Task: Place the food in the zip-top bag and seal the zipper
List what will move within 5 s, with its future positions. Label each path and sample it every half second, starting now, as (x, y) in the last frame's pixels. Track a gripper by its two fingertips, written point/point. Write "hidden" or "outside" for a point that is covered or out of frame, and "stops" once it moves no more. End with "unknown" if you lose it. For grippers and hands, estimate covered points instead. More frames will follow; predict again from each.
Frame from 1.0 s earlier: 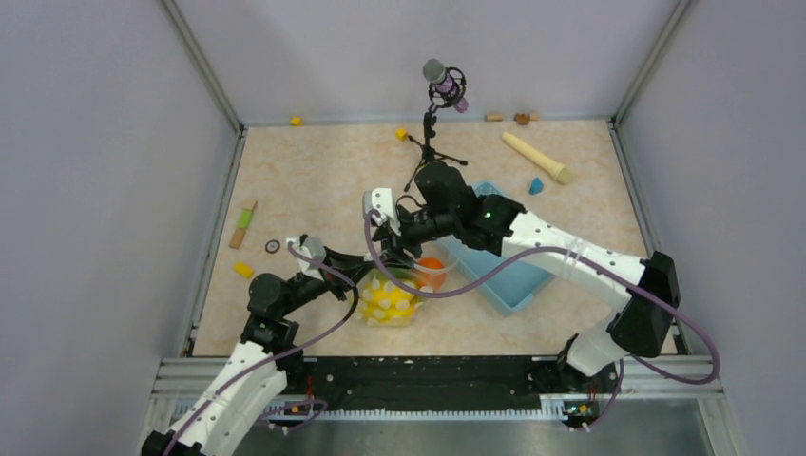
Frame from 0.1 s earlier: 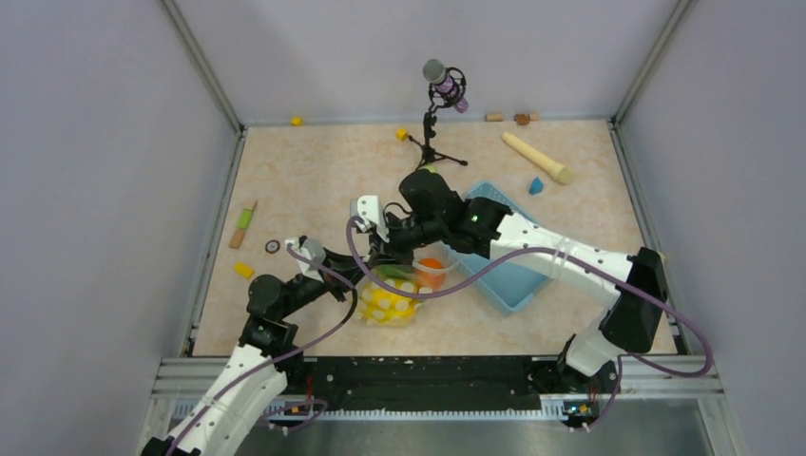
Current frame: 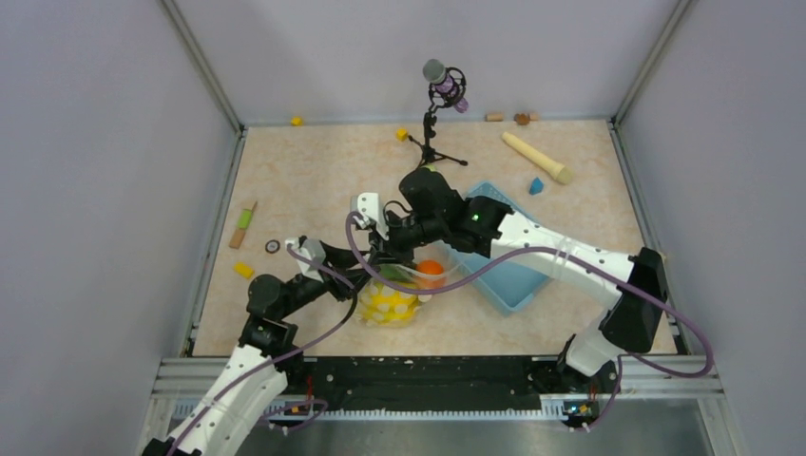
polka-dot zip-top bag with toy food: (401, 290) (401, 290) (399, 290) (397, 289) (395, 287) (396, 287) (397, 287) (398, 287) (397, 287) (396, 286) (388, 274)
robot's left gripper: (372, 253)/(380, 266) (383, 261)/(383, 261) (380, 257)/(380, 257) (373, 254)/(373, 254) (368, 249)/(368, 249) (371, 252)/(371, 252) (380, 250)/(386, 262) (380, 250)/(380, 250) (376, 248)/(376, 248) (373, 246)/(373, 246) (352, 229)/(352, 229)
robot's right gripper: (368, 261)/(368, 259) (370, 259)/(370, 257) (375, 257)/(375, 255) (378, 252)/(378, 251) (383, 246)/(383, 244) (387, 250)/(387, 248) (390, 253)/(390, 251) (393, 251)/(393, 249) (397, 249)/(397, 246) (442, 256)/(442, 253) (461, 252)/(461, 249)

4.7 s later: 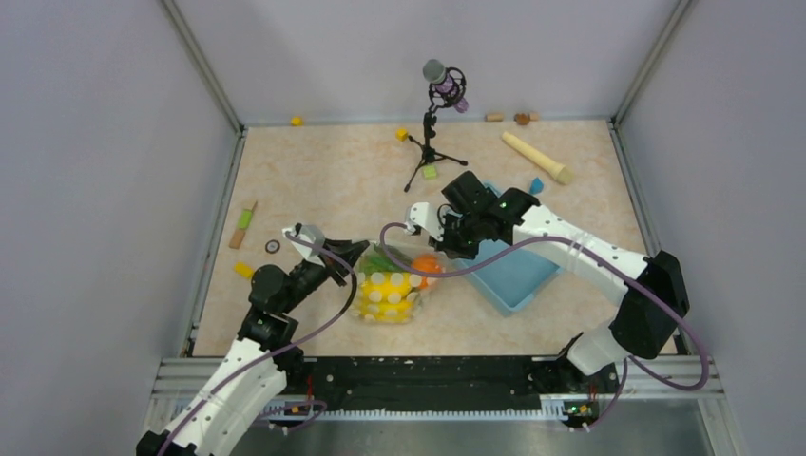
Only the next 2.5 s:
polka-dot zip-top bag with toy food: (394, 282) (384, 269) (370, 252) (349, 238) (338, 234) (338, 234)
robot's left gripper: (366, 239)/(366, 239) (348, 226)/(348, 226) (324, 216)/(324, 216) (272, 228)/(302, 206) (257, 236)/(286, 211) (269, 237)/(299, 216)
robot's right gripper: (451, 255)/(452, 252) (458, 245)/(459, 241) (468, 228)/(496, 195) (518, 213)/(563, 216) (527, 224)/(570, 232) (536, 223)/(579, 234)

